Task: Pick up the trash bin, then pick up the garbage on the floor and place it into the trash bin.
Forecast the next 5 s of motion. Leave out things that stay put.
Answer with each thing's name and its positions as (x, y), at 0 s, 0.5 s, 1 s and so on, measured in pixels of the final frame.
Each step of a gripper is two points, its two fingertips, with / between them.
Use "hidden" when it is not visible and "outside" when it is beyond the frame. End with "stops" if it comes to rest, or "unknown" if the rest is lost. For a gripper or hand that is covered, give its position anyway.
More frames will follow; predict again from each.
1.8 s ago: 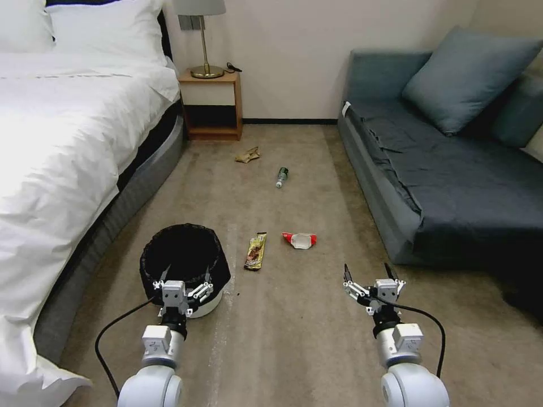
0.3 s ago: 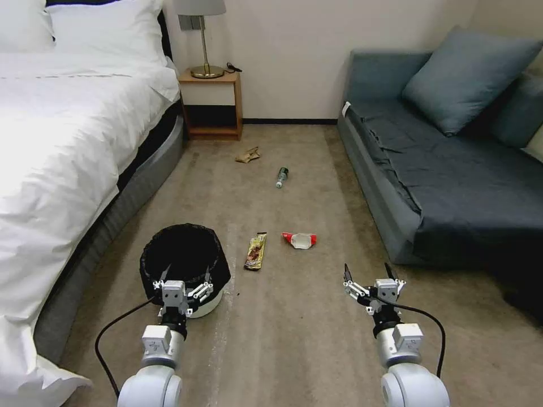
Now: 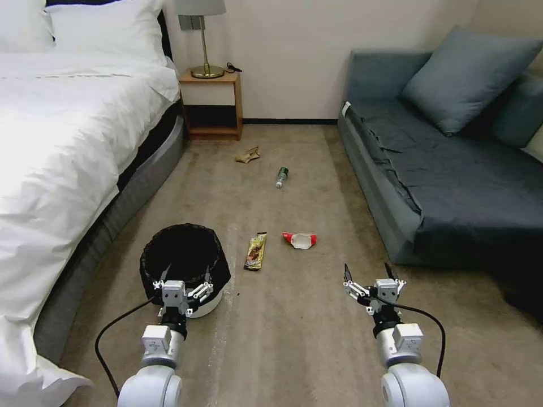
trash bin with black liner: (185, 270) (185, 270) (185, 270) (185, 270) (185, 270) (185, 270) (185, 270) (185, 270) (179, 265) (163, 253) (149, 248)
robot's left gripper: (171, 269)/(209, 270) (171, 269)/(209, 270) (168, 267)/(207, 267) (148, 252)/(189, 246) (122, 258)/(160, 246) (116, 258)/(151, 247) (130, 271)/(162, 260) (144, 271)/(158, 265) (148, 271)/(150, 270) (127, 253)/(128, 253) (104, 240)/(105, 240)
robot's right gripper: (386, 266)/(347, 268) (386, 266)/(347, 268) (397, 260)/(356, 259) (422, 246)/(375, 242) (405, 251)/(359, 249) (404, 255)/(358, 254) (405, 254)/(360, 252) (407, 253)/(361, 251) (408, 251)/(361, 249) (411, 246)/(365, 242) (396, 247)/(351, 247)

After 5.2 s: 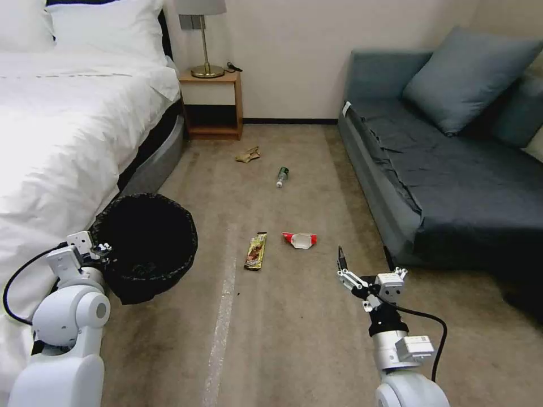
trash bin with black liner: (144, 248) (145, 248) (146, 247) (147, 247) (148, 248) (150, 249) (157, 250) (156, 250) (155, 250) (157, 251) (161, 253)
red and white wrapper: (300, 241) (301, 252) (304, 273) (306, 292) (308, 309) (310, 322) (310, 322) (310, 321) (310, 320) (297, 289) (271, 250)
yellow snack wrapper: (255, 252) (255, 264) (253, 287) (252, 308) (251, 327) (250, 342) stops
plastic bottle with green label: (282, 177) (283, 183) (284, 195) (284, 205) (285, 214) (285, 220) stops
crumpled brown paper: (248, 155) (248, 160) (247, 169) (246, 177) (245, 184) (243, 189) stops
robot's left gripper: (101, 242)/(103, 242) (103, 242)/(104, 241) (103, 241)/(104, 241) (104, 241)/(105, 241) (106, 242)/(107, 241) (108, 245)/(109, 245) (115, 245)/(116, 245) (111, 245)/(113, 244) (112, 245)/(113, 245) (114, 245)/(115, 245) (121, 248)/(122, 248)
robot's right gripper: (384, 249)/(341, 251) (382, 249)/(339, 251) (378, 250)/(336, 252) (377, 251)/(334, 253) (366, 242)/(326, 250) (328, 278)/(313, 307) (328, 300)/(320, 329) (328, 307)/(322, 331) (324, 320)/(322, 329) (322, 322)/(322, 322) (281, 239)/(281, 239)

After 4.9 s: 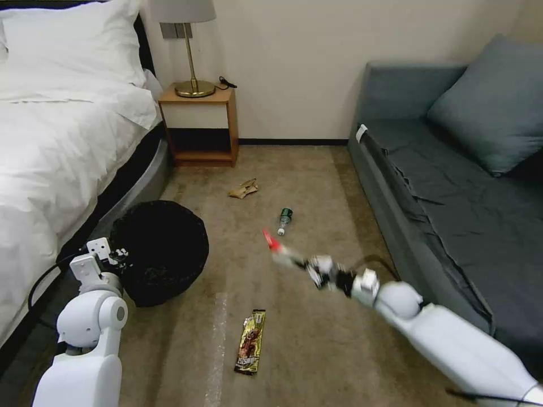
trash bin with black liner: (160, 253) (166, 254) (172, 256) (171, 257) (165, 256) (160, 255) (157, 255) stops
red and white wrapper: (279, 248) (236, 259) (194, 269) (173, 274) (167, 274) (161, 275) (159, 276) stops
robot's left gripper: (119, 247)/(120, 247) (133, 251)/(134, 251) (133, 251)/(134, 251) (132, 252)/(133, 251) (125, 247)/(126, 247) (116, 249)/(117, 248) (119, 248)/(120, 248) (113, 248)/(114, 248) stops
robot's right gripper: (292, 255)/(292, 255) (209, 235)/(209, 235) (185, 251)/(182, 256) (213, 209)/(197, 230) (299, 229)/(270, 247) (290, 287)/(260, 302) (270, 329)/(242, 346) (261, 320)/(235, 335) (273, 317)/(248, 331) (274, 324)/(250, 339) (268, 331)/(251, 342)

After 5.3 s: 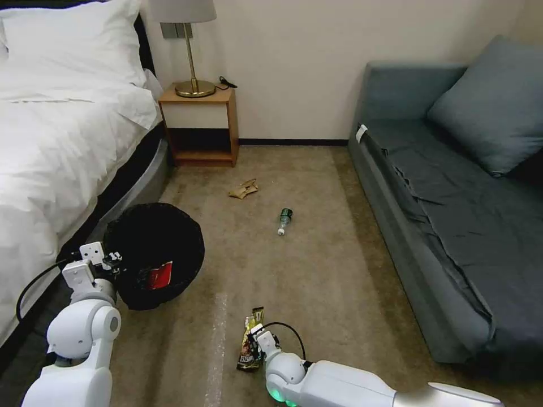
trash bin with black liner: (154, 255) (154, 255) (155, 254) (173, 257) (184, 260) (179, 258) (168, 256) (164, 256) stops
red and white wrapper: (156, 276) (156, 276) (157, 275) (175, 281) (187, 281) (182, 277) (174, 274) (170, 273) stops
yellow snack wrapper: (251, 340) (259, 307) (271, 253) (193, 248) (183, 274) (178, 284) (171, 282) (167, 281) stops
plastic bottle with green label: (285, 220) (285, 220) (285, 220) (285, 220) (285, 220) (285, 220) (285, 220) (285, 220) (285, 228) (286, 248) (288, 270)
crumpled brown paper: (243, 189) (243, 189) (243, 189) (243, 189) (243, 189) (243, 189) (243, 189) (243, 189) (243, 195) (241, 209) (239, 225)
robot's left gripper: (111, 249)/(113, 249) (112, 249)/(113, 248) (114, 248)/(116, 248) (136, 252)/(138, 252) (149, 255)/(150, 255) (138, 253)/(140, 252) (127, 254)/(128, 253) (122, 254)/(123, 254) (120, 255)/(121, 255) stops
robot's right gripper: (263, 334)/(254, 340) (259, 328)/(259, 328) (271, 241)/(271, 241) (193, 245)/(193, 245) (194, 255)/(188, 258) (273, 163)/(241, 175) (367, 188)/(321, 196) (372, 228)/(326, 232) (366, 231)/(320, 235) stops

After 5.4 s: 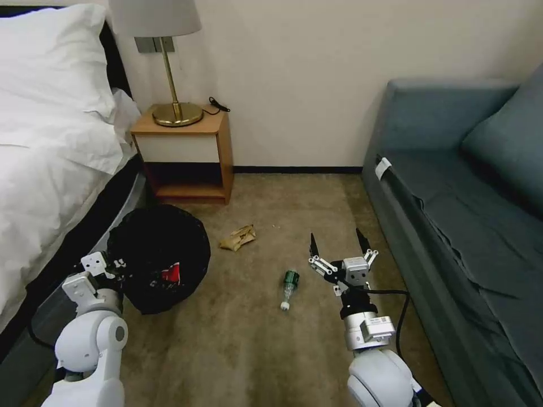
trash bin with black liner: (159, 258) (158, 257) (157, 257) (156, 257) (155, 259) (155, 258) (159, 259) (172, 262) (181, 264) stops
red and white wrapper: (167, 274) (167, 273) (166, 272) (164, 273) (164, 274) (164, 273) (167, 275) (180, 278) (190, 279) stops
yellow snack wrapper: (164, 282) (163, 281) (163, 280) (161, 280) (160, 281) (160, 281) (163, 282) (170, 285) hidden hidden (185, 286)
plastic bottle with green label: (289, 288) (290, 296) (290, 302) (290, 302) (291, 301) (294, 299) (276, 267) (217, 233) (188, 260) (185, 277) (180, 286)
robot's left gripper: (117, 256)/(118, 256) (116, 255)/(118, 254) (115, 257)/(116, 257) (114, 257)/(116, 256) (113, 258)/(114, 258) (113, 258)/(114, 257) (117, 258)/(118, 258) (134, 261)/(135, 261) (144, 261)/(145, 260) (147, 260)/(148, 260) (139, 259)/(140, 259)
robot's right gripper: (357, 232)/(314, 237) (348, 230)/(307, 236) (305, 268)/(275, 265) (307, 289)/(280, 287) (311, 300)/(284, 299) (305, 303)/(291, 303) (285, 262)/(277, 262) (196, 228)/(186, 229) (198, 253)/(184, 258) (210, 249)/(176, 260) (274, 164)/(236, 173)

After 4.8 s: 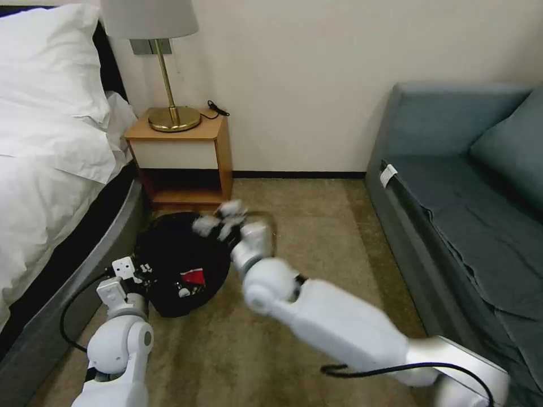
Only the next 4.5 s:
trash bin with black liner: (182, 264) (174, 260) (169, 259) (168, 259) (167, 259) (166, 259) (167, 259) (168, 259) (159, 259) (156, 263)
red and white wrapper: (192, 278) (185, 275) (180, 272) (179, 272) (179, 272) (178, 272) (178, 272) (179, 272) (173, 271) (171, 276)
yellow snack wrapper: (188, 287) (182, 284) (177, 282) (177, 282) (176, 282) (176, 282) (176, 282) (176, 282) (171, 282) (168, 287)
plastic bottle with green label: (183, 287) (176, 285) (172, 283) (172, 283) (171, 283) (171, 283) (171, 283) (172, 283) (165, 284) (163, 288)
crumpled brown paper: hidden (237, 248) (237, 248) (235, 265) (234, 283) (232, 300) (230, 314) stops
robot's left gripper: (142, 260)/(143, 260) (134, 258)/(135, 258) (128, 257)/(129, 257) (125, 257)/(126, 257) (125, 257)/(126, 256) (125, 258)/(126, 257) (125, 258)/(127, 257) (127, 258)/(128, 257) (117, 260)/(118, 260) (113, 265)/(114, 265)
robot's right gripper: (239, 191)/(202, 199) (332, 173)/(291, 181) (367, 213)/(322, 215) (359, 217)/(315, 220) (357, 218)/(314, 222) (354, 219)/(311, 224) (334, 219)/(294, 226) (269, 241)/(243, 258) (249, 269)/(243, 300) (244, 275)/(243, 304)

